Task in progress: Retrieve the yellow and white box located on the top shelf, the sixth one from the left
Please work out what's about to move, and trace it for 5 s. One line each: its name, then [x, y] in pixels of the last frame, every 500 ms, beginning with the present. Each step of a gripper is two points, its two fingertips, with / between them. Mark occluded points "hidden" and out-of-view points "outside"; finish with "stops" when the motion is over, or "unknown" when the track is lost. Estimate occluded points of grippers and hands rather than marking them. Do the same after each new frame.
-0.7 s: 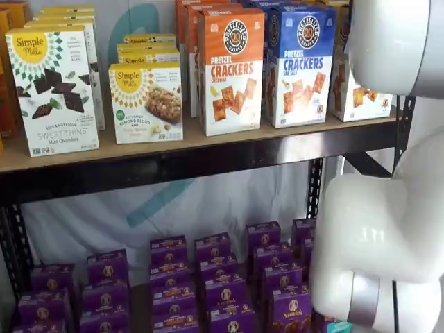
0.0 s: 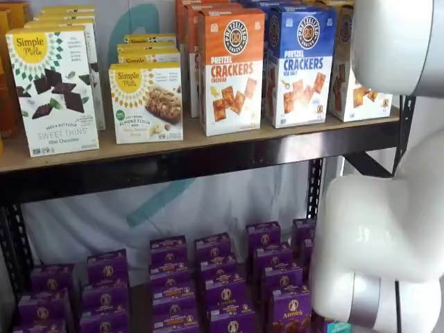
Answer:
robot gripper: outside outside [357, 45]/[429, 42] [355, 46]/[424, 43] [354, 43]/[418, 40] [353, 40]/[415, 38] [353, 39]/[411, 36] [351, 37]/[409, 35] [351, 36]/[407, 34] stops

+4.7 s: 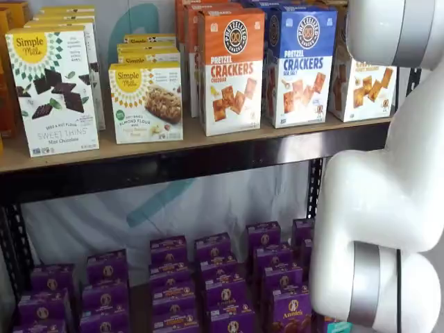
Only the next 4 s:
yellow and white pretzel cracker box: [366, 63] [366, 63] [366, 63] [366, 63] [369, 64] [373, 67] [377, 73] [380, 80] [378, 91]
robot gripper: [350, 35]/[405, 33] [351, 35]/[403, 33] [351, 35]/[401, 33] [351, 35]/[398, 33] [352, 36]/[400, 34] [356, 39]/[406, 37] [361, 43]/[413, 40] [363, 48]/[418, 45] [362, 56]/[420, 53]

